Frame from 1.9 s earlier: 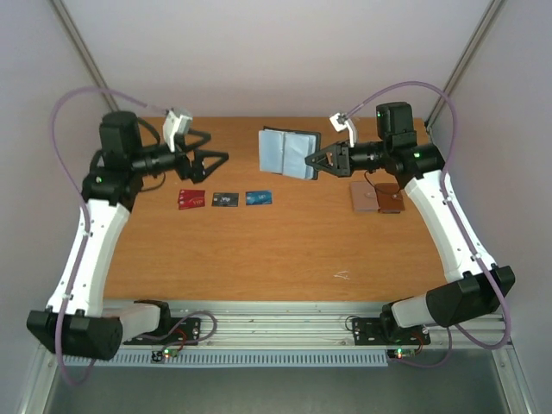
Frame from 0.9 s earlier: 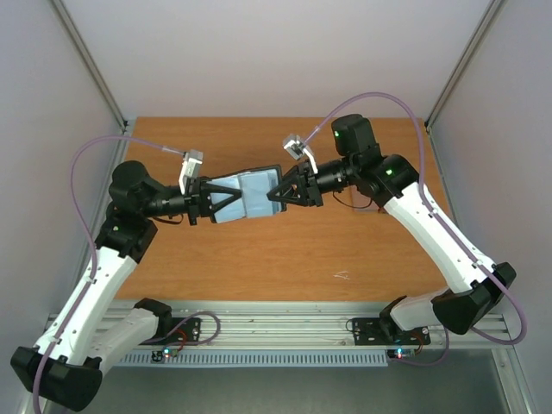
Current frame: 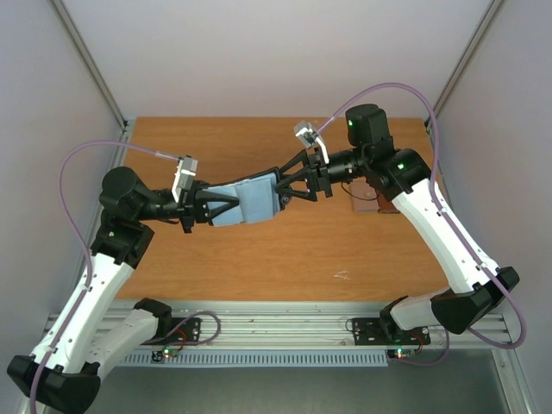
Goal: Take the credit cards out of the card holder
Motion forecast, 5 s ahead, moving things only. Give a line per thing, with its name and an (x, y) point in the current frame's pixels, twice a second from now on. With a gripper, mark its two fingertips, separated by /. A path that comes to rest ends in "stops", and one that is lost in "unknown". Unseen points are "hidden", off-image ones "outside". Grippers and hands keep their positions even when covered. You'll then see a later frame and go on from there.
black card holder with clear sleeves: (245, 198) (241, 197) (243, 192) (293, 164) (267, 183) (256, 204) (259, 210) (257, 207) (238, 178) (235, 171) (235, 172)
first blue credit card: hidden hidden hidden hidden (239, 193) (237, 214) (243, 220) (241, 218) (235, 188) (233, 183) (231, 184)
second blue credit card: hidden hidden hidden hidden (268, 191) (271, 203) (276, 207) (274, 205) hidden hidden hidden
robot's left gripper: (238, 199)/(238, 200) (238, 201)/(238, 202) (237, 190)/(238, 192) (216, 172)/(230, 182) (219, 180)/(237, 197) (229, 189)/(231, 218) (230, 212)/(228, 225) (234, 218)/(234, 219) (227, 186)/(227, 187) stops
robot's right gripper: (277, 191)/(275, 173) (263, 197)/(261, 182) (250, 196)/(250, 196) (296, 162)/(296, 162) (262, 188)/(262, 188) (264, 208)/(264, 208) (269, 213)/(269, 213) (266, 211)/(265, 210) (291, 169)/(297, 156) (249, 185)/(249, 179) (247, 188)/(247, 188)

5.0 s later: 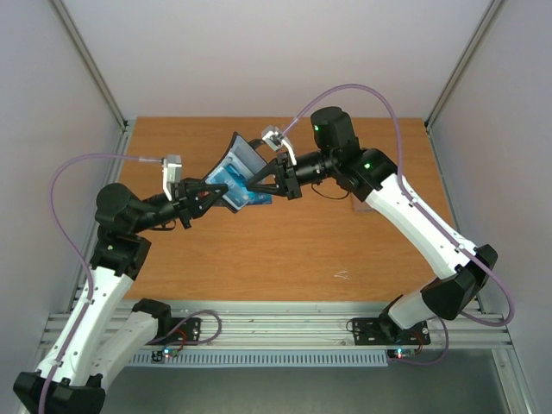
black card holder with clear sleeves: (235, 172) (232, 181) (234, 181) (222, 176) (195, 182) (179, 192) stops
first blue credit card: (231, 184) (235, 182) (238, 180) (259, 162) (265, 176) (258, 202) (259, 204) (258, 201) stops
robot's left gripper: (225, 185)/(225, 186) (226, 187)/(227, 191) (227, 189)/(227, 190) (227, 189)/(227, 190) (186, 184)/(187, 184) (179, 192)/(180, 192) stops
robot's right gripper: (247, 188)/(247, 188) (250, 186)/(250, 186) (253, 183)/(253, 183) (269, 172)/(269, 172) (271, 172)/(271, 172) (263, 201)/(263, 201) (263, 202)/(263, 202) (261, 198)/(261, 198) (261, 185)/(261, 185) (263, 194)/(263, 194) (264, 197)/(264, 197)

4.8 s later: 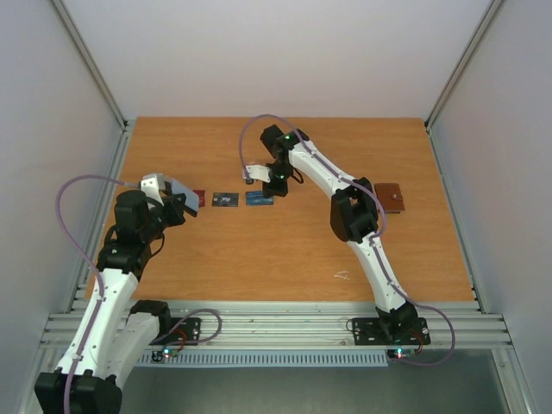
black card holder with clear sleeves: (181, 195) (181, 195) (181, 195) (190, 193) (212, 200) (235, 210) (230, 198) (228, 190) stops
robot's left gripper: (182, 196)/(183, 196) (182, 196)/(183, 196) (182, 196)/(183, 196) (183, 196)/(184, 196) (212, 199)/(212, 200) (211, 222)/(212, 224) (208, 206)/(208, 207) stops
robot's right gripper: (265, 197)/(265, 197) (264, 198)/(264, 198) (264, 198)/(262, 193) (264, 186)/(261, 173) (251, 150)/(257, 119) (270, 206)/(265, 166) (275, 214)/(272, 174) (242, 216)/(242, 177) (230, 212)/(232, 179) stops

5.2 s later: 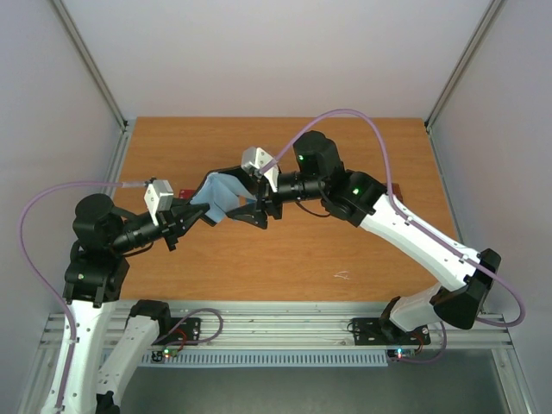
black card holder with clear sleeves: (226, 193) (226, 193) (225, 193) (224, 192) (220, 189) (216, 187) (208, 183) (203, 183) (216, 195) (226, 195) (233, 182)
second blue credit card: hidden hidden hidden (223, 200) (215, 198) (206, 196) (201, 195) hidden (201, 207) (209, 206) (218, 192)
robot's left gripper: (207, 203)/(208, 204) (208, 203)/(208, 204) (208, 204)/(209, 205) (208, 201)/(211, 206) (207, 189)/(217, 203) (207, 189)/(214, 199) (204, 191)/(205, 192) (196, 195)/(197, 195) (214, 214)/(214, 215) (212, 209)/(216, 225) (207, 198)/(212, 208)
robot's right gripper: (230, 216)/(230, 176) (231, 205)/(234, 175) (232, 192)/(233, 181) (236, 189)/(236, 189) (231, 179)/(231, 179) (225, 186)/(225, 186) (252, 164)/(256, 154) (226, 205)/(235, 169) (233, 208)/(234, 173) (241, 194)/(241, 194) (248, 186)/(248, 186)

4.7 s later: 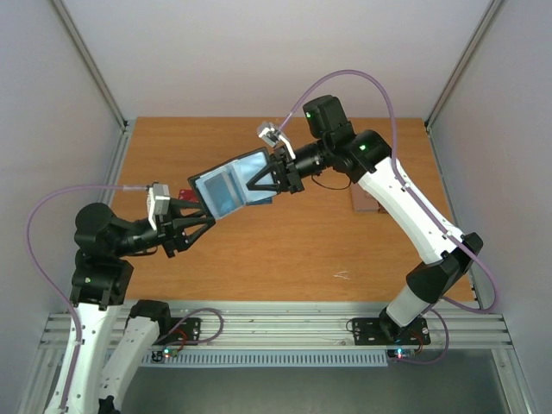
black card holder with clear sleeves: (233, 183) (234, 181) (230, 183) (208, 184) (193, 186) (204, 184) (208, 176) (208, 178) (212, 183) (215, 184) (219, 184)
second blue credit card: (218, 193) (218, 191) (213, 192) (203, 190) (198, 189) (206, 187) (203, 186) (209, 186) (218, 183) (223, 183) (226, 184)
robot's left gripper: (210, 206)/(214, 219) (207, 196)/(211, 204) (207, 190)/(212, 199) (214, 194)/(214, 195) (172, 202)/(173, 203) (203, 191)/(204, 192) (211, 185)/(212, 186) (211, 186)/(212, 187) (212, 187)/(214, 191) stops
robot's right gripper: (248, 186)/(248, 186) (248, 187)/(248, 187) (243, 188)/(243, 188) (229, 193)/(229, 187) (257, 169)/(261, 160) (226, 192)/(226, 186) (225, 193)/(225, 190) (222, 194)/(222, 194) (237, 187)/(237, 187) (240, 187)/(240, 187) (245, 186)/(245, 186)

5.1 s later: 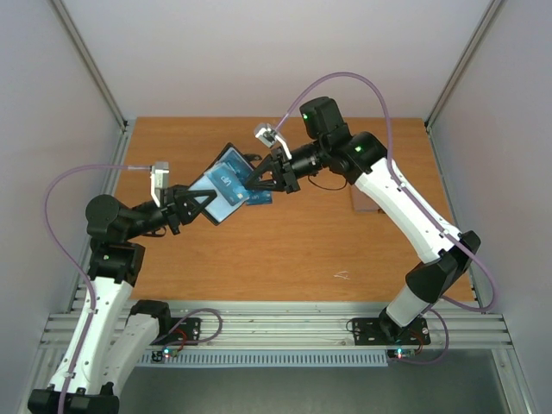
black card holder with clear sleeves: (220, 184) (218, 187) (213, 196) (197, 205) (190, 208) (191, 210) (192, 209) (204, 206) (222, 209) (226, 222) (218, 214)
second blue credit card: (228, 184) (229, 185) (252, 168) (266, 177) (263, 202) (261, 203) stops
robot's left gripper: (214, 190)/(214, 191) (214, 192)/(215, 193) (213, 195)/(214, 196) (192, 204)/(193, 204) (188, 205)/(189, 205) (189, 207)/(190, 207) (189, 206)/(190, 206) (199, 208)/(200, 208) (213, 220)/(213, 222) (213, 231)/(213, 233) (202, 213)/(203, 214)
robot's right gripper: (246, 185)/(246, 185) (247, 185)/(247, 185) (270, 169)/(270, 169) (277, 172)/(277, 172) (269, 205)/(269, 205) (267, 201)/(267, 201) (265, 199)/(262, 194) (254, 172)/(254, 157) (252, 180)/(248, 151) (257, 221)/(246, 195) (244, 204)/(244, 204)

